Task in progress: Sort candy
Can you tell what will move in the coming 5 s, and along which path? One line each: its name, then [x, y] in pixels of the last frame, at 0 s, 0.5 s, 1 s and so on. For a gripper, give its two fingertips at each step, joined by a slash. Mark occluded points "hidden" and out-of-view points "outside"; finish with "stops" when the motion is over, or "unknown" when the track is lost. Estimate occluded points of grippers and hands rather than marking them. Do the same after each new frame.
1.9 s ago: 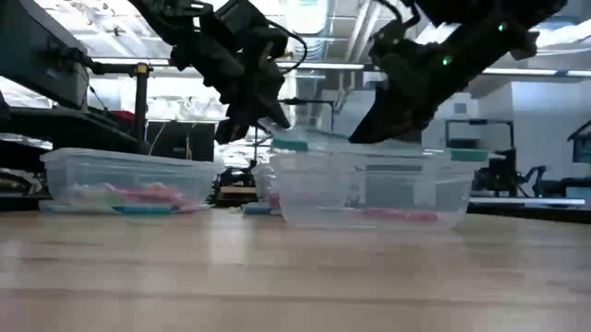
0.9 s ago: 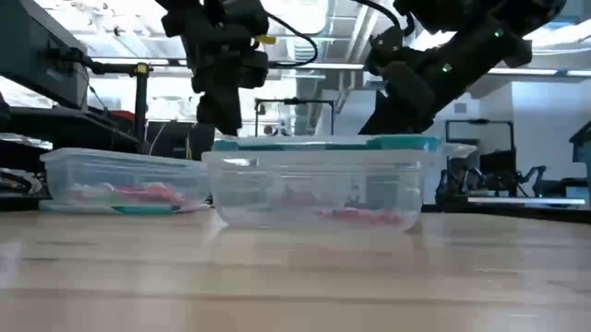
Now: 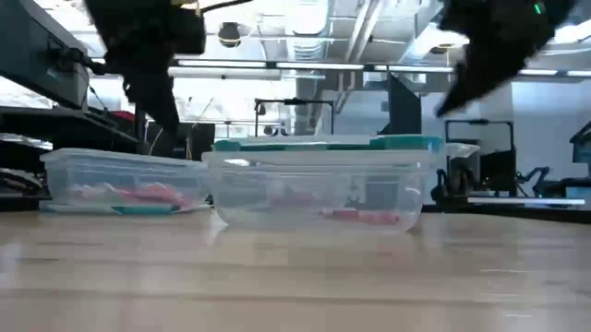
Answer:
clear lid with teal latches: [328, 144] [328, 144] [328, 144] [328, 144] [329, 143] [332, 141] [335, 138] [341, 136] stops
robot's left gripper: [181, 120]/[181, 110] [181, 176]/[179, 174] [210, 210]/[210, 210] [197, 186]/[196, 178] [215, 156]/[215, 140] [213, 192]/[217, 185] [215, 191]/[218, 185] stops
robot's right gripper: [439, 114]/[436, 116] [448, 154]/[448, 154] [441, 148]/[444, 148] [379, 126]/[381, 128] [339, 164]/[340, 163] [324, 165]/[325, 165] [311, 151]/[311, 151] [313, 174]/[313, 173] [315, 141]/[316, 140] [472, 74]/[464, 84] [526, 188]/[515, 192]

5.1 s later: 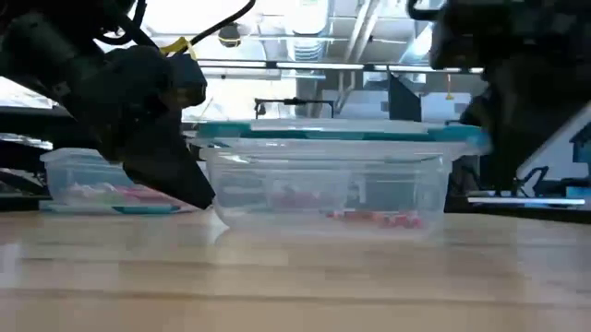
clear plastic bin with candy: [331, 188] [331, 188] [332, 188] [332, 188] [332, 188] [331, 188] [331, 188] [331, 188] [338, 188] [372, 189] [392, 188]
clear lid with teal latches: [342, 133] [337, 136] [333, 138] [329, 141] [328, 139] [327, 136] [327, 136] [327, 136] [335, 137] [369, 140] [388, 136]
robot's left gripper: [216, 190]/[218, 181] [214, 188]/[216, 179] [190, 143]/[188, 126] [198, 146]/[197, 134] [192, 150]/[190, 138] [181, 151]/[177, 138] [181, 151]/[179, 138] [195, 104]/[191, 78] [283, 167]/[301, 143] [392, 192]/[427, 178] [377, 185]/[409, 174]
robot's right gripper: [495, 179]/[487, 183] [487, 136]/[480, 144] [502, 101]/[494, 111] [458, 110]/[456, 115] [429, 126]/[432, 127] [451, 160]/[449, 161] [443, 140]/[442, 141] [390, 96]/[389, 100] [391, 102]/[390, 106] [413, 135]/[409, 137] [437, 144]/[431, 146]

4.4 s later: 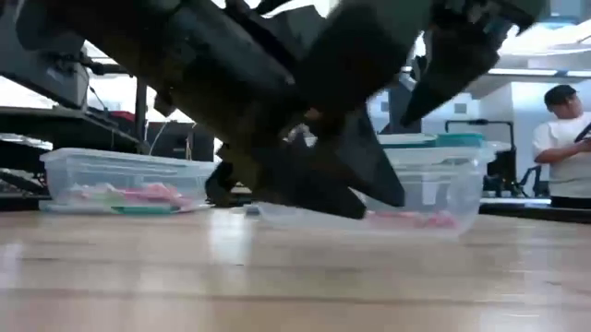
clear plastic bin with candy: [368, 189] [388, 188] [408, 188] [416, 187] [417, 188] [421, 189] [423, 189] [430, 189] [457, 190] [495, 190] [517, 190]
clear lid with teal latches: [366, 141] [385, 137] [403, 133] [411, 132] [414, 131] [425, 129] [426, 129] [432, 130] [457, 134] [492, 129] [513, 125]
robot's left gripper: [382, 186]/[415, 171] [377, 185]/[410, 174] [376, 185]/[408, 175] [398, 155]/[436, 145] [400, 161]/[436, 153] [408, 174]/[443, 166] [413, 171]/[453, 165] [492, 148]/[541, 127] [472, 179]/[518, 168] [443, 175]/[485, 171] [343, 209]/[361, 217]
robot's right gripper: [406, 121]/[403, 124] [429, 145]/[424, 147] [453, 100]/[444, 109] [492, 85]/[486, 87] [500, 170]/[497, 169] [505, 160]/[500, 162] [542, 161]/[536, 162] [465, 111]/[463, 119] [506, 138]/[502, 145] outside outside

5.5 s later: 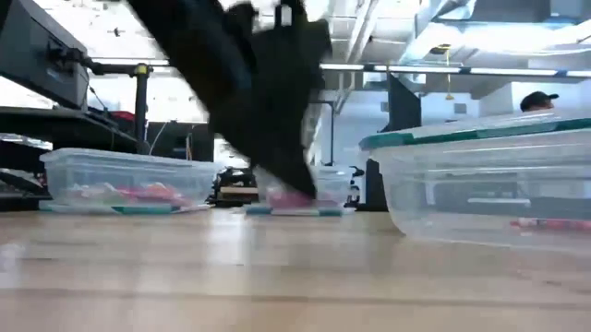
robot's left gripper: [318, 172]/[328, 177] [336, 122]/[342, 121] [339, 121]/[345, 119] [343, 118]/[350, 115] [349, 117]/[353, 116] [378, 129]/[383, 129] [356, 102]/[360, 98] [398, 42]/[407, 25] [406, 17]/outside outside outside
robot's right gripper: outside outside outside outside outside outside outside outside [563, 67]/[563, 69] [566, 131]/[563, 131] [587, 162]/[581, 161]

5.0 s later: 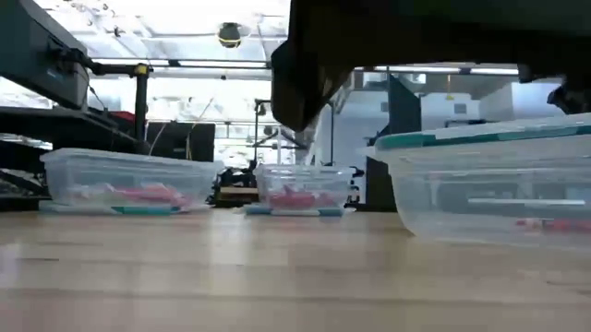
clear plastic bin with candy: [525, 190] [523, 189] [523, 189] [523, 189] [523, 189] [519, 189] [510, 189] [508, 189] [502, 188] [489, 187] [484, 186]
clear lid with teal latches: [522, 130] [517, 120] [517, 120] [517, 120] [517, 120] [514, 120] [508, 119] [506, 119] [500, 116] [486, 110] [481, 109]
robot's left gripper: outside outside [343, 16]/outside [351, 83]/[366, 74] [356, 114]/[368, 111] [370, 129]/[381, 124] [370, 108]/[381, 97] [384, 30]/[397, 6] [380, 34]/[392, 10] [382, 32]/[395, 8] [378, 30]/[390, 6]
robot's right gripper: [587, 162]/[581, 161] outside outside outside outside outside outside outside [533, 123]/[527, 129] [508, 129]/[503, 137] [476, 10]/[469, 22]

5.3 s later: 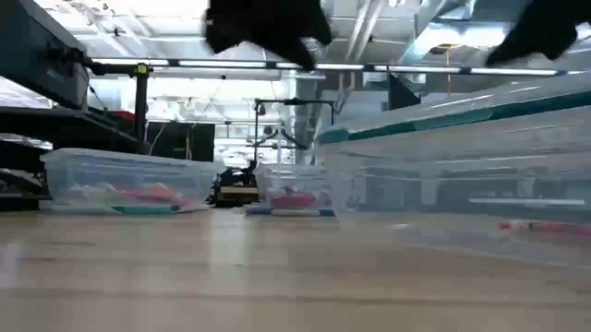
clear plastic bin with candy: [488, 186] [488, 186] [488, 186] [490, 186] [491, 185] [491, 185] [486, 185] [472, 183] [462, 182] stops
clear lid with teal latches: [485, 110] [485, 110] [485, 110] [486, 108] [488, 106] [488, 106] [482, 102] [466, 96] [455, 91] [456, 93] [457, 95]
robot's left gripper: [326, 40]/[340, 14] [305, 163]/[325, 145] [445, 218]/[484, 217] [445, 213]/[484, 211] [412, 231]/[450, 239] [485, 13]/outside [455, 33]/outside [461, 7]/outside [469, 3]/outside [492, 14]/outside outside
robot's right gripper: [488, 57]/[486, 62] [496, 122]/[496, 124] [514, 140]/[514, 143] [567, 159]/[564, 164] [573, 135]/[569, 139] outside outside outside outside outside outside

